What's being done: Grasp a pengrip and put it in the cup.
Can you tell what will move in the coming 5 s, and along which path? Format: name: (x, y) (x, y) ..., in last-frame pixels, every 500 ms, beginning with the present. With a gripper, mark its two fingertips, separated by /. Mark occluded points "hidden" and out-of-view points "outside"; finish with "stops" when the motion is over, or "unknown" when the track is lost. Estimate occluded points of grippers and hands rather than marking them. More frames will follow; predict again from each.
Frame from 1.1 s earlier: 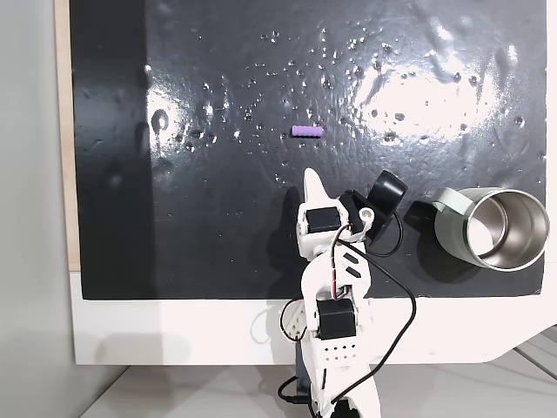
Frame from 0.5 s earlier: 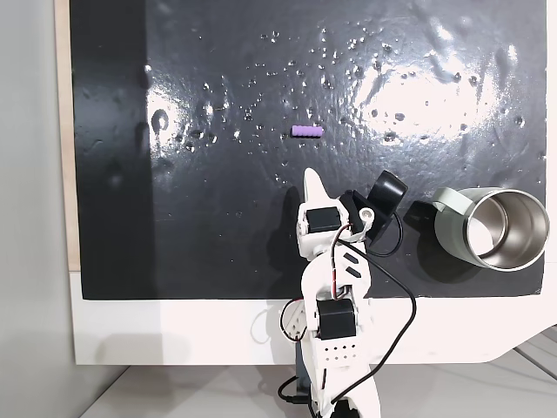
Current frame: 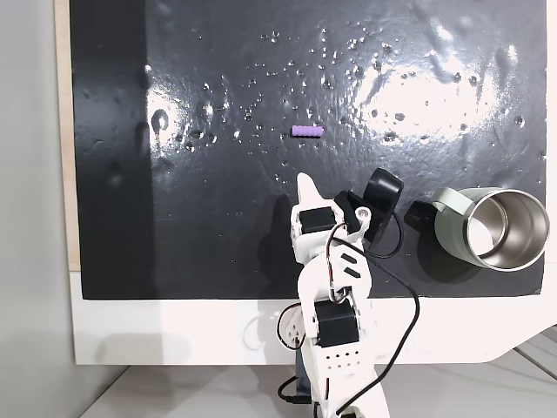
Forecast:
purple pen grip: (307, 132) (307, 132) hidden hidden hidden hidden hidden hidden hidden (322, 114) (390, 171)
gripper: (309, 173)/(309, 173) (301, 153)/(300, 125) (306, 148)/(309, 115) (307, 143)/(312, 111) (306, 148)/(309, 119) (306, 146)/(307, 119) (307, 143)/(307, 142) (310, 128)/(310, 127) (311, 104)/(311, 102) (320, 108)/(320, 107) (392, 147)/(393, 145)

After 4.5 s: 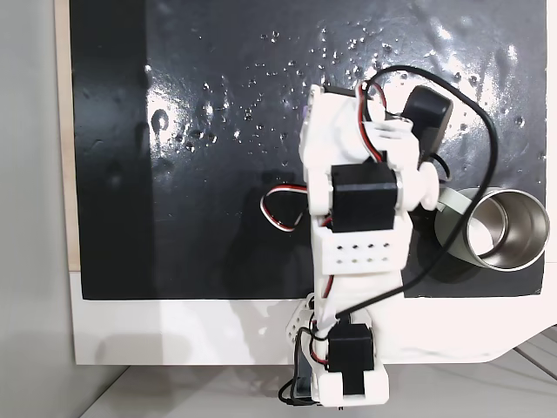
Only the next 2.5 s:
purple pen grip: (322, 114) (390, 171) (458, 229) (502, 261) (511, 256) (520, 252)
gripper: (320, 108)/(320, 107) (392, 147)/(393, 145) (468, 214)/(469, 212) (529, 265)/(530, 264) (526, 231)/(527, 230) (532, 248)/(533, 247)

